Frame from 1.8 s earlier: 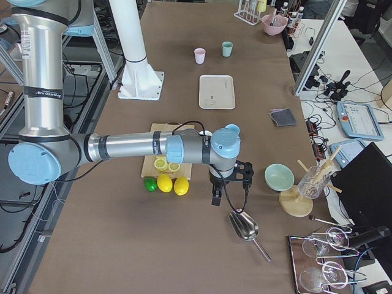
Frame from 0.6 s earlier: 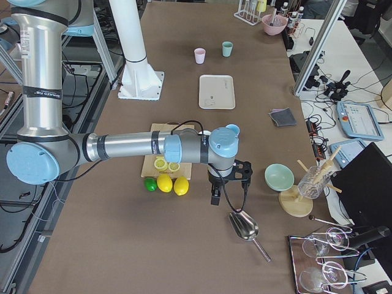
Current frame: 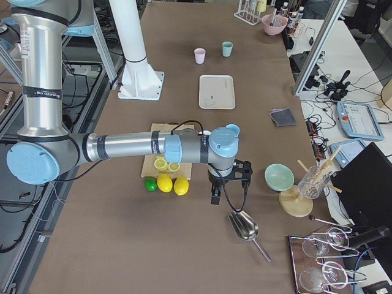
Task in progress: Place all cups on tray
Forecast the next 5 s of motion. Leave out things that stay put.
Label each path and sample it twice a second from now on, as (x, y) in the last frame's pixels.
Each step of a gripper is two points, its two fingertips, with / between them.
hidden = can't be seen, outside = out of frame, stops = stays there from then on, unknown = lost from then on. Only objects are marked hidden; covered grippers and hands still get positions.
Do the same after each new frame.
robot's left gripper: outside outside outside outside (225, 7)/(226, 11) (221, 19)/(222, 22) (213, 29)/(214, 32) (209, 33)/(210, 36) (207, 34)/(208, 37) (204, 35)/(204, 38) (201, 38)/(201, 41)
robot's right gripper: (218, 179)/(215, 200) (218, 179)/(215, 200) (220, 177)/(218, 198) (228, 160)/(229, 181) (225, 156)/(226, 175) (224, 144)/(224, 161) (223, 135)/(223, 150) (214, 135)/(216, 149) (207, 136)/(208, 150) (204, 139)/(205, 150) (206, 141)/(206, 142)

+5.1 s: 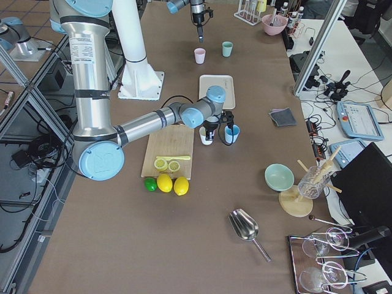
white cup: (206, 135) (209, 128) (212, 120) (212, 111) (212, 101) (213, 93) stops
pink cup: (200, 56) (200, 56) (200, 56) (200, 55) (202, 55) (203, 56) hidden hidden hidden hidden (209, 77)
robot's left gripper: (201, 38)/(201, 41) (198, 43)/(198, 46) (200, 48)/(200, 51) (200, 52)/(200, 53) (200, 50)/(200, 51) (202, 54)/(202, 54) (204, 58)/(204, 58) (204, 67)/(204, 67) (206, 70)/(207, 70) (208, 71)/(208, 72) (209, 64)/(211, 70)
robot's right gripper: (207, 140)/(207, 140) (211, 130)/(211, 131) (213, 124)/(213, 125) (213, 113)/(213, 113) (210, 102)/(210, 103) (213, 95)/(213, 96) (215, 93)/(215, 98) (227, 84)/(226, 97) (238, 104)/(238, 118) (242, 120)/(242, 134) (236, 126)/(236, 140)

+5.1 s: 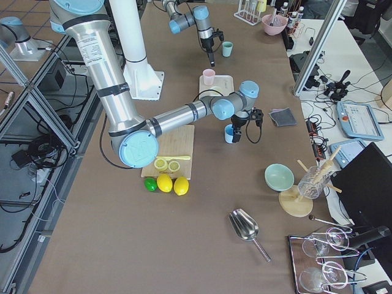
blue cup: (232, 134) (232, 132) (233, 123) (236, 109) (236, 95) (237, 90) (237, 88) (233, 90) (229, 93) stops
green cup: (227, 49) (227, 49) (227, 49) (227, 49) (227, 49) (226, 49) (225, 49) (228, 48) (231, 46) (230, 51) (226, 61)
robot's left gripper: (210, 62)/(212, 68) (221, 42)/(222, 47) (232, 26)/(232, 32) (234, 30)/(233, 36) (232, 35)/(231, 41) (226, 40)/(226, 45) (224, 45)/(224, 45) (228, 43)/(228, 43) (231, 42)/(231, 42) (231, 45)/(231, 45) (224, 57)/(224, 58)
robot's right gripper: (234, 127)/(234, 140) (231, 136)/(232, 144) (234, 129)/(234, 130) (237, 108)/(237, 109) (237, 96)/(237, 97) (234, 91)/(234, 92) (237, 92)/(237, 92) (235, 96)/(235, 96) (226, 96)/(226, 97) (232, 91)/(232, 97) (242, 90)/(241, 103)

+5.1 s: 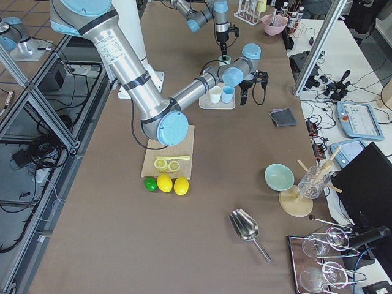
green cup: (225, 63) (225, 71) (227, 75) stops
robot's left gripper: (223, 60)/(223, 60) (223, 68)/(223, 68) (225, 68)/(225, 71) (230, 51)/(229, 58) (243, 26)/(242, 33) (244, 12)/(243, 19) outside/(237, 5) outside/(232, 1) stops
robot's right gripper: (243, 92)/(242, 105) (248, 100)/(248, 113) (248, 109)/(248, 122) (247, 123)/(247, 137) (241, 141)/(240, 157) (233, 161)/(233, 180) (227, 173)/(228, 193) (226, 175)/(227, 195) (226, 180)/(224, 201) stops

